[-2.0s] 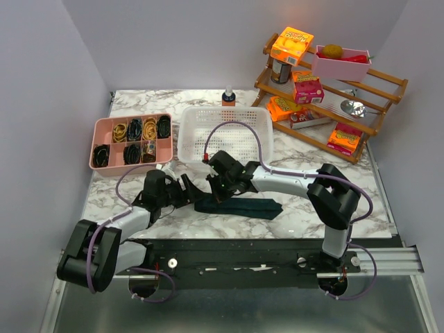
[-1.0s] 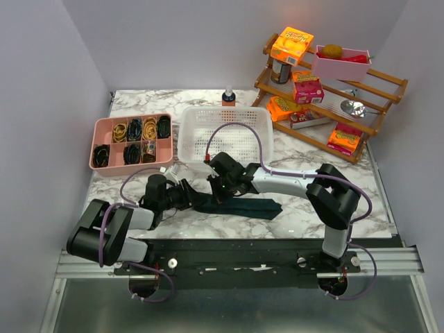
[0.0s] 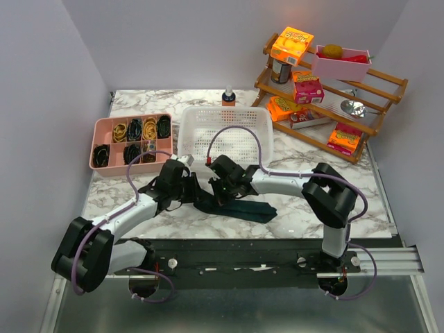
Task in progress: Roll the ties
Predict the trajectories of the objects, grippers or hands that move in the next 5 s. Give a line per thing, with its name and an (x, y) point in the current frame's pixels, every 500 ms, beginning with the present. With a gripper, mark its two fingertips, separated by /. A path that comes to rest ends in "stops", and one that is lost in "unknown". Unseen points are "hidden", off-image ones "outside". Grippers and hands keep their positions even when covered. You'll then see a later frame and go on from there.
dark teal tie: (234, 207) (234, 207) (234, 208) (233, 208) (234, 209) (229, 209) (224, 209) stops
robot's left gripper: (201, 196)/(205, 196) (204, 195)/(208, 196) (206, 195)/(210, 196) (202, 196)/(206, 197) (204, 199)/(208, 200) (199, 197)/(203, 198) (189, 197)/(193, 198) (198, 197)/(206, 200) (204, 199)/(219, 205) (195, 187)/(212, 187) (182, 196)/(196, 190)
robot's right gripper: (216, 204)/(216, 204) (214, 203)/(214, 203) (214, 203)/(214, 203) (220, 204)/(220, 204) (224, 203)/(224, 203) (246, 192)/(246, 192) (251, 190)/(251, 190) (252, 192)/(252, 192) (252, 193)/(252, 193) (243, 191)/(243, 191) (210, 197)/(210, 197)

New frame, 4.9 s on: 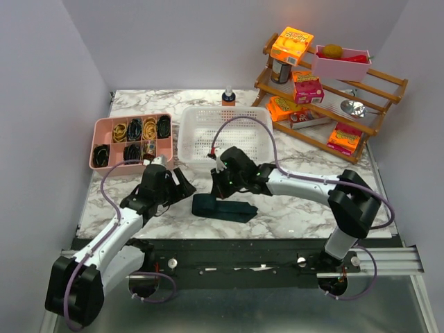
dark teal tie: (222, 209) (223, 210) (224, 210) (224, 210) (224, 210) (224, 210) (223, 207) (221, 204) (212, 203) (205, 205) (204, 208)
robot's left gripper: (180, 195)/(195, 188) (187, 200)/(200, 194) (192, 201)/(204, 196) (194, 203)/(205, 199) (200, 204)/(208, 202) (205, 203)/(208, 202) (202, 200)/(205, 199) (202, 196)/(207, 195) (194, 194)/(200, 194) (183, 196)/(189, 197) (189, 198)/(194, 200)
robot's right gripper: (212, 194)/(212, 194) (212, 204)/(212, 204) (216, 208)/(216, 208) (215, 203)/(215, 203) (217, 205)/(217, 205) (217, 205)/(217, 205) (220, 208)/(220, 208) (217, 207)/(217, 207) (220, 201)/(220, 201) (239, 192)/(239, 192) (247, 190)/(247, 190)

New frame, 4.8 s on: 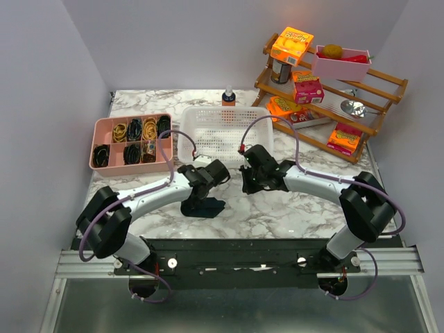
dark teal tie: (202, 207) (210, 211) (213, 215) (215, 215) (215, 214) (215, 214) (216, 215) (216, 215) (215, 214) (215, 213) (214, 199)
robot's left gripper: (186, 197)/(191, 198) (200, 202)/(205, 204) (207, 206)/(218, 211) (209, 204)/(227, 209) (191, 199)/(209, 197) (190, 202)/(205, 197) (194, 208)/(208, 203) (200, 207)/(212, 204) (204, 210)/(215, 208) (212, 210)/(216, 210) (211, 199)/(215, 199)
robot's right gripper: (244, 189)/(244, 189) (252, 191)/(252, 191) (254, 191)/(254, 191) (252, 192)/(252, 192) (234, 193)/(234, 193) (214, 207)/(214, 207) (221, 215)/(221, 215) (223, 216)/(223, 216) (223, 216)/(223, 216) (224, 215)/(224, 215) (230, 195)/(231, 195)

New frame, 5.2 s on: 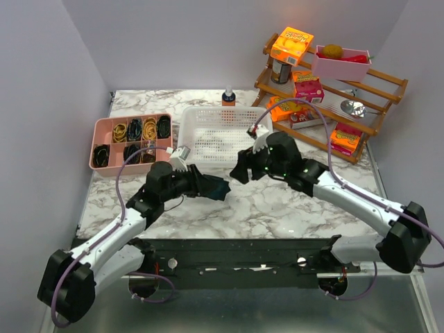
dark teal tie: (214, 187) (218, 181) (220, 179) (222, 173) (205, 160) (205, 152) (221, 161) (227, 160) (229, 158) stops
robot's left gripper: (212, 184)/(217, 184) (218, 168)/(222, 170) (220, 173)/(223, 177) (219, 167)/(222, 171) (202, 154)/(208, 155) (201, 145)/(207, 147) (223, 153)/(226, 157) (225, 155)/(228, 160) (227, 151)/(230, 156) (227, 149)/(232, 153) (223, 149)/(229, 155)
robot's right gripper: (230, 174)/(244, 166) (230, 174)/(238, 156) (228, 183)/(232, 165) (226, 184)/(227, 168) (224, 170)/(235, 156) (224, 162)/(236, 151) (235, 157)/(240, 143) (238, 172)/(236, 156) (236, 174)/(234, 160) (229, 167)/(230, 163) (228, 165)/(228, 161)

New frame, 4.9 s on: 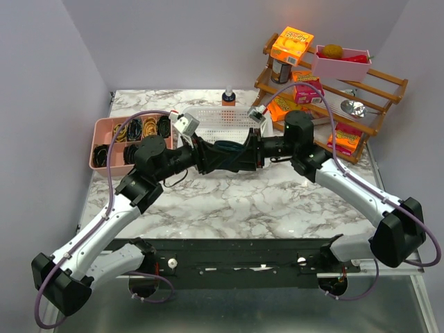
dark teal tie: (228, 155) (231, 160) (232, 166) (233, 171) (232, 166) (203, 154) (184, 147) (172, 144) (164, 144) (162, 147) (161, 149)
robot's left gripper: (225, 150)/(230, 154) (223, 155)/(230, 163) (232, 160)/(237, 168) (237, 166)/(240, 170) (235, 160)/(238, 164) (206, 154)/(211, 155) (174, 131)/(178, 131) (159, 131)/(164, 130) (158, 136)/(163, 134) (157, 140)/(161, 139) (152, 141)/(157, 139)
robot's right gripper: (228, 165)/(228, 162) (232, 170)/(232, 165) (233, 177)/(233, 172) (235, 181)/(235, 176) (235, 175)/(238, 165) (235, 163)/(248, 148) (234, 166)/(247, 151) (233, 170)/(245, 157) (232, 172)/(244, 158) stops

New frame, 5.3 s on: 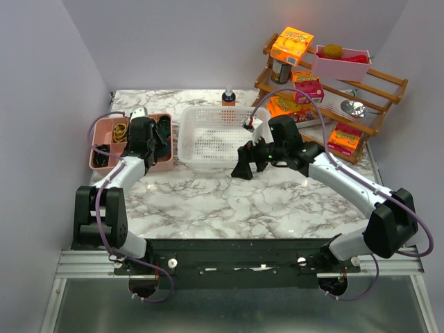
dark teal tie: (162, 149) (163, 150) (170, 149) (173, 149) stops
pink divided tray: (132, 144) (133, 144) (137, 145) (140, 145) stops
robot's left gripper: (156, 140)/(161, 138) (161, 141)/(165, 140) (165, 145)/(169, 143) (170, 150)/(174, 148) (166, 151)/(176, 146) (163, 150)/(175, 145) (165, 151)/(173, 148) (167, 154)/(173, 151) (162, 147)/(178, 141) (156, 127)/(178, 122) (153, 125)/(176, 123)
robot's right gripper: (232, 174)/(244, 161) (232, 175)/(244, 162) (232, 175)/(244, 162) (232, 177)/(245, 164) (232, 177)/(245, 164) (232, 177)/(245, 164) (232, 177)/(245, 164) (232, 177)/(244, 164) (233, 176)/(245, 163) (238, 166)/(252, 152) (242, 156)/(258, 142)

